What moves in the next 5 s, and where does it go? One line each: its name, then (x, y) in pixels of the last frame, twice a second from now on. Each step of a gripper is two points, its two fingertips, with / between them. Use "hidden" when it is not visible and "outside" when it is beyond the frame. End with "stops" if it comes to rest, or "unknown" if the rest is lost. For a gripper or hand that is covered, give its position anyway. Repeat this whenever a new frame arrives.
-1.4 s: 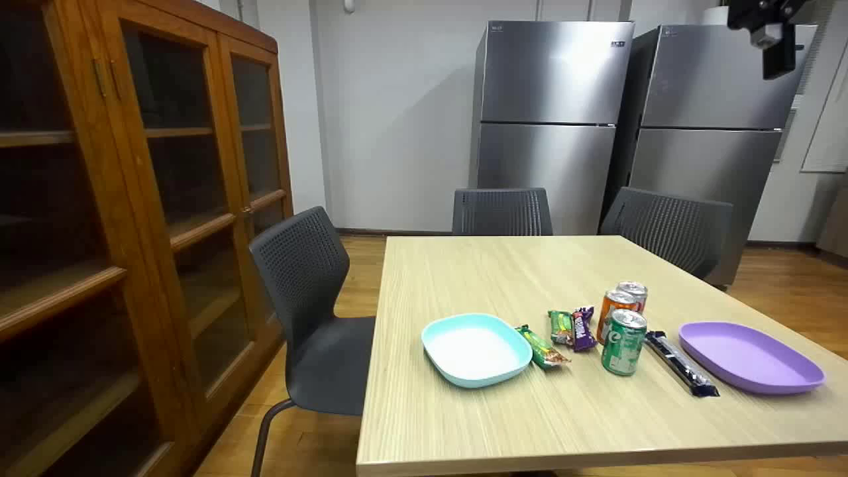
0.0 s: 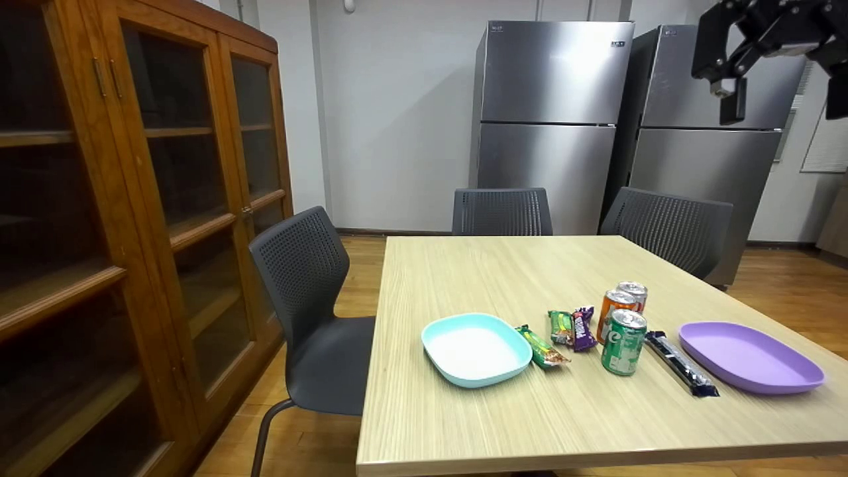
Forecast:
gripper: (833, 119)/(737, 124) (778, 170)/(694, 171) (740, 217)/(664, 216) (707, 250)/(636, 245) (697, 267)/(628, 262) (699, 271)/(630, 266) (701, 281)/(632, 276) (694, 295)/(628, 289) (680, 307)/(617, 301) (665, 315)/(606, 309) (656, 321)/(600, 314)

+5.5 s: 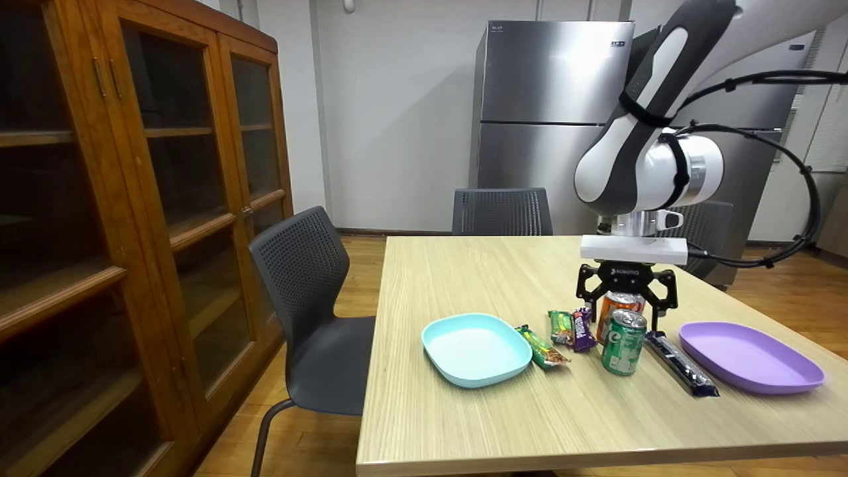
green soda can: (623, 342) (635, 331) (648, 321) (663, 311) (706, 302) (740, 305) (757, 315) (754, 322) (745, 324) stops
gripper: (651, 327)/(596, 321) (645, 331)/(608, 326) (661, 329)/(622, 325) (687, 299)/(646, 294) (735, 294)/(692, 286) (770, 298)/(728, 287) (788, 311)/(749, 298) (779, 320)/(746, 306) (772, 316)/(734, 299) (756, 291)/(714, 273) (725, 277)/(683, 260)

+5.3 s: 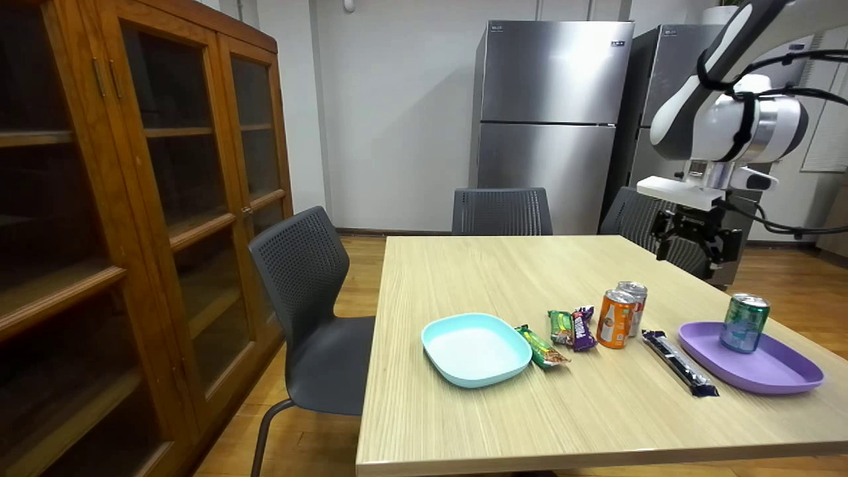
orange soda can: (616, 319) (616, 319) (616, 319) (616, 319) (617, 319) (617, 319) (620, 321) (627, 322) (655, 319) (692, 319) (729, 319)
gripper: (706, 279)/(663, 261) (671, 284)/(627, 267) (652, 292)/(607, 276) (650, 298)/(603, 283) (647, 309)/(600, 294) (643, 316)/(602, 302) (636, 316)/(606, 306) (644, 320)/(612, 310) (675, 312)/(639, 301) (721, 311)/(682, 298) (753, 315)/(713, 302)

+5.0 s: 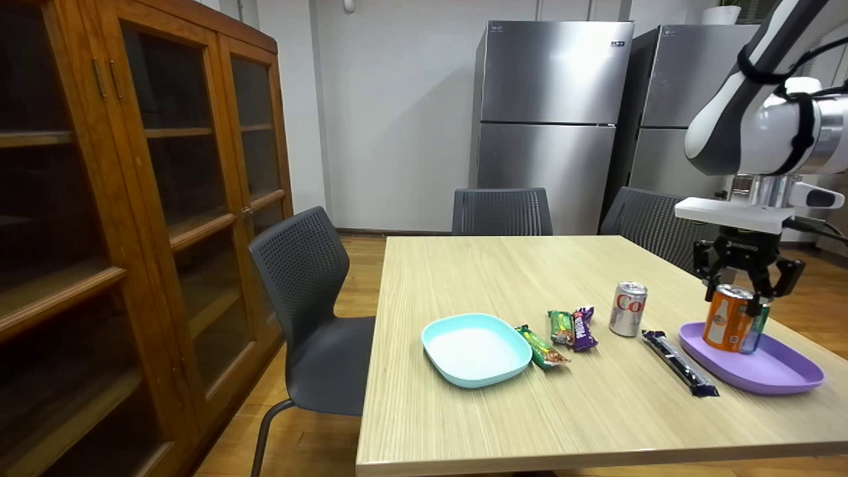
gripper: (753, 315)/(713, 302) (756, 318)/(717, 305) (745, 324)/(709, 312) (744, 320)/(700, 305) (730, 295)/(681, 278) (694, 281)/(648, 264) (664, 287)/(620, 270) (649, 300)/(607, 284) (648, 305)/(607, 289) (641, 306)/(614, 295) (639, 299)/(612, 288)

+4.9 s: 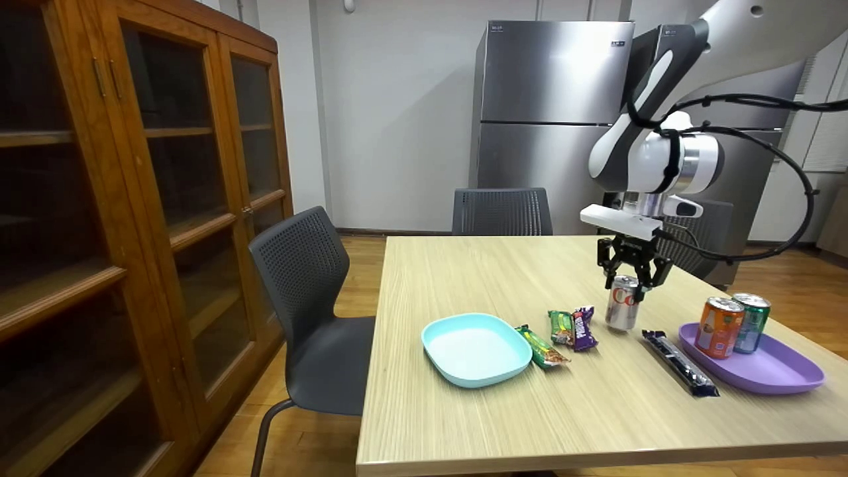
silver Diet Coke can: (623, 303) (647, 296) (692, 307) (734, 324) (778, 333) (804, 340) (812, 345) (810, 347) (800, 346) (790, 346) (786, 345)
gripper: (638, 301)/(611, 290) (662, 290)/(631, 279) (713, 302)/(674, 290) (755, 321)/(712, 308) (803, 328)/(755, 314) (830, 335)/(780, 321) (836, 339)/(788, 326) (832, 342)/(786, 329) (821, 340)/(778, 327) (809, 341)/(769, 327) (804, 340)/(764, 327)

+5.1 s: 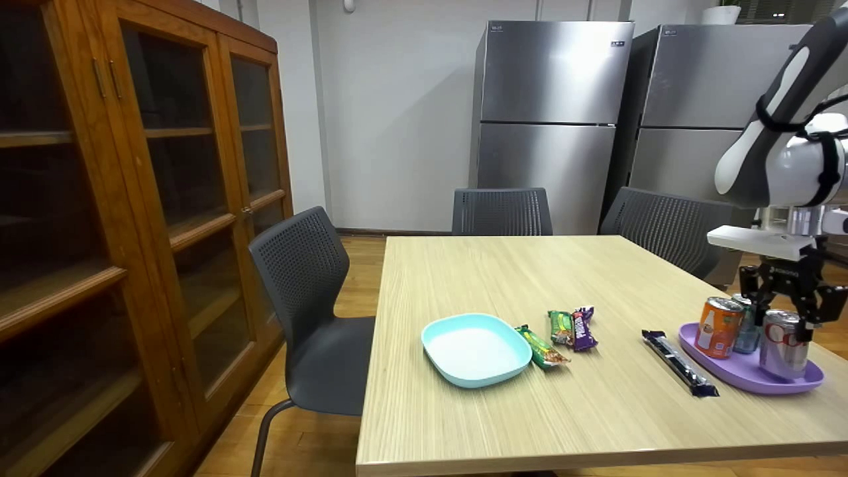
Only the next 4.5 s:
gripper: (803, 340)/(764, 327) (800, 340)/(761, 327) (802, 340)/(757, 324) (807, 333)/(750, 313) (801, 324)/(743, 305) (798, 305)/(736, 287) (761, 293)/(701, 277) (706, 295)/(650, 280) (678, 309)/(623, 295) (663, 323)/(610, 310)

